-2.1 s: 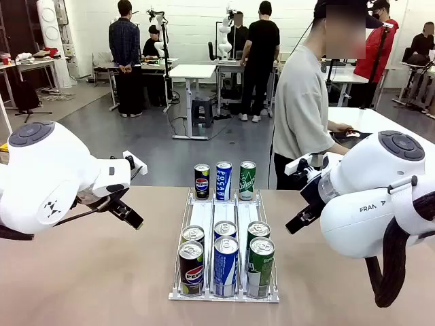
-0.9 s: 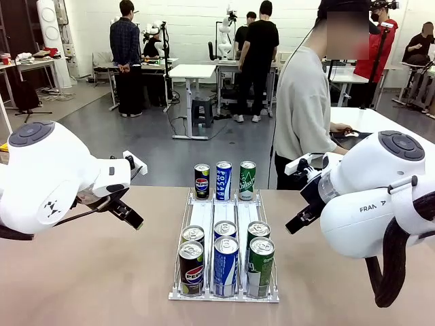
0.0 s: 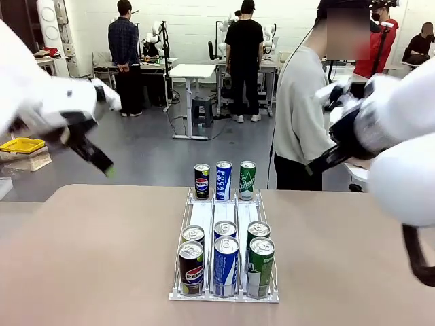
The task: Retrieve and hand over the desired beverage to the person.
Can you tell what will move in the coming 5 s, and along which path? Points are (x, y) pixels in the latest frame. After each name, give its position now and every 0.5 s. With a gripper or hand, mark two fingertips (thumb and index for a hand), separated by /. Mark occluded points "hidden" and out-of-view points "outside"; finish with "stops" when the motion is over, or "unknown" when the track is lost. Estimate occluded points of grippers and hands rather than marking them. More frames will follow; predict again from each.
black serving tray: (372, 147) (372, 147) (372, 147) (371, 140) (365, 133) (354, 133) (330, 135) (295, 133) (256, 129) (230, 127) (225, 128)
hand on the left: outside (396, 161)/(390, 165) (394, 161)/(389, 165) (392, 152)/(386, 156) (374, 141)/(375, 146) (340, 136)/(346, 143) (296, 133)/(299, 140) (254, 125)/(254, 134) (217, 116)/(215, 127) (190, 112)/(187, 123) (180, 114)/(178, 126)
hand on the right: outside (351, 128)/(346, 132) (352, 129)/(347, 133) (351, 122)/(345, 127) (352, 116)/(346, 120) (360, 118)/(353, 122) (357, 123)/(350, 128) (334, 125)/(327, 130) (303, 123)/(298, 130) (283, 122)/(279, 130) (277, 120)/(275, 130)
robot's left gripper: (110, 172)/(88, 154) (98, 137)/(75, 119) (70, 117)/(68, 115) outside outside stops
robot's right gripper: (340, 152)/(311, 168) (387, 130)/(349, 154) (414, 102)/(392, 110) outside outside outside stops

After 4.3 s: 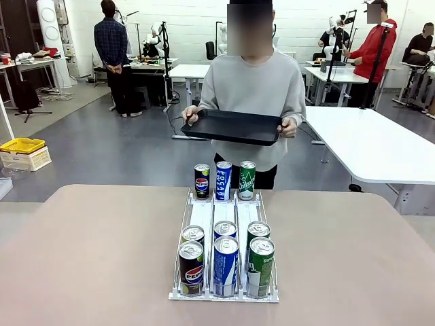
black serving tray: (232, 127) (227, 128) (221, 128) (215, 129) (218, 129) (221, 129) (225, 128) (226, 126) (225, 127) stops
green Chilsung cider can: (247, 181) (247, 181) (247, 181) (247, 181) (247, 181) (247, 181) (247, 181) (247, 181) (247, 181) (247, 180) (249, 162)
hand on the left: (194, 111)/(191, 122) (184, 113)/(182, 125) (174, 116)/(172, 127) (164, 118)/(163, 130) (168, 118)/(166, 129) (171, 118)/(169, 129) (177, 119)/(175, 129) stops
hand on the right: (285, 122)/(280, 130) (279, 121)/(276, 130) (274, 120)/(273, 130) (268, 118)/(269, 130) (271, 119)/(271, 129) (274, 119)/(273, 129) (277, 119)/(275, 129) (268, 120)/(275, 129) (243, 153)/(261, 163) (239, 162)/(256, 170) (240, 144)/(258, 150)

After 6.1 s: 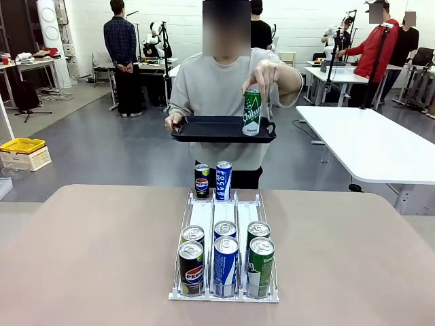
green Chilsung cider can: (252, 113) (250, 139) (248, 166) (247, 182) stops
hand on the right: (243, 92)/(264, 98) (242, 120)/(261, 126) (241, 148)/(259, 154) (246, 156)/(260, 164) (259, 135)/(266, 145) (267, 122)/(270, 133) (269, 122)/(274, 133) (271, 122)/(277, 133) (272, 121)/(278, 132) outside outside
robot's right gripper: outside outside outside outside (421, 154)/(393, 151) (320, 211)/(281, 206) (305, 205)/(267, 198) (305, 208)/(267, 201) (298, 221)/(258, 218) (285, 240)/(245, 236) (284, 247)/(243, 244)

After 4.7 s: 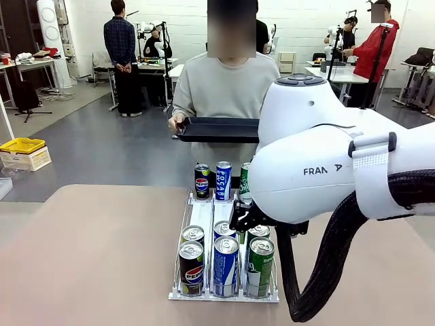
green Chilsung cider can: (260, 268) (260, 268) (260, 268) (260, 268) (260, 268) (260, 268) (260, 268) (261, 268) (261, 265) (268, 220) (272, 145)
green Chilsung cider can: (257, 249) (257, 249) (257, 249) (257, 249) (257, 249) (257, 249) (257, 249) (257, 249) (257, 250) (258, 258) (259, 268)
robot's right gripper: (284, 244)/(243, 240) (284, 248)/(244, 244) (288, 252)/(247, 249) (289, 255)/(249, 252) (286, 254)/(246, 252) (286, 254)/(246, 252) (277, 255)/(253, 254) (273, 252)/(249, 252) (274, 253)/(250, 252) (285, 221)/(255, 219) (288, 112)/(255, 108)

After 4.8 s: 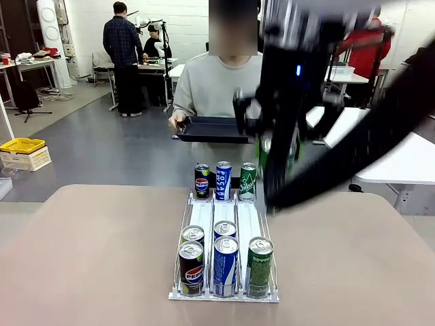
black serving tray: (228, 130) (227, 127) (227, 141) (226, 152) (226, 157) (225, 162) (226, 162) (225, 161) (227, 161) (229, 163) (230, 164)
green Chilsung cider can: (276, 166) (265, 112) (266, 111) (267, 110) (267, 112) (268, 114) (265, 119) (258, 128) (256, 140) (256, 143) (257, 145)
hand on the left: (179, 120)/(176, 131) (174, 115)/(171, 128) (166, 126)/(164, 139) (159, 135)/(159, 149) (156, 141)/(156, 156) (152, 147)/(154, 162) (154, 147)/(156, 163) (154, 144)/(155, 160) (159, 145)/(158, 160) (160, 147)/(159, 162) (162, 148)/(161, 163)
hand on the right: outside (283, 115)/(281, 129) (293, 123)/(287, 144) (301, 130)/(293, 156) (303, 133)/(293, 160) (305, 135)/(293, 163) (307, 136)/(295, 165) (306, 135)/(294, 163) (307, 136)/(295, 165) stops
robot's right gripper: (293, 155)/(258, 152) (282, 95)/(253, 90) (286, 94)/(261, 89) (281, 95)/(257, 89) (282, 94)/(258, 89) (282, 98)/(258, 93) (278, 105)/(256, 102) (270, 113)/(250, 110) (267, 126)/(247, 125) (272, 126)/(243, 124) (273, 119)/(241, 117)

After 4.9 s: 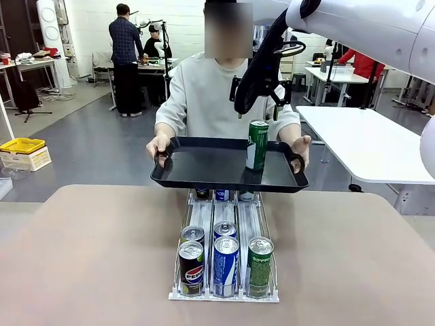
black serving tray: (230, 164) (230, 158) (228, 137) (225, 128) (224, 134) (224, 138) stops
green Chilsung cider can: (257, 145) (257, 139) (251, 119) (246, 113) (243, 120) (242, 125) stops
hand on the left: (162, 149)/(161, 164) (163, 143)/(163, 158) (168, 125)/(167, 137) (172, 118)/(171, 129) (176, 125)/(174, 135) (177, 131)/(175, 140) (177, 131)/(174, 140) (177, 132)/(173, 141) stops
hand on the right: (308, 139)/(296, 168) (305, 133)/(295, 162) (293, 117)/(286, 139) (281, 110)/(277, 130) (271, 118)/(272, 135) (269, 124)/(272, 139) (271, 128)/(274, 140) (273, 129)/(280, 144) (246, 130)/(252, 141) (218, 155)/(237, 164) (214, 162)/(232, 168)
robot's right gripper: (273, 120)/(241, 118) (281, 101)/(246, 98) (342, 105)/(301, 100) (353, 157)/(314, 153) (355, 155)/(316, 151) (429, 125)/(398, 123) outside outside outside stops

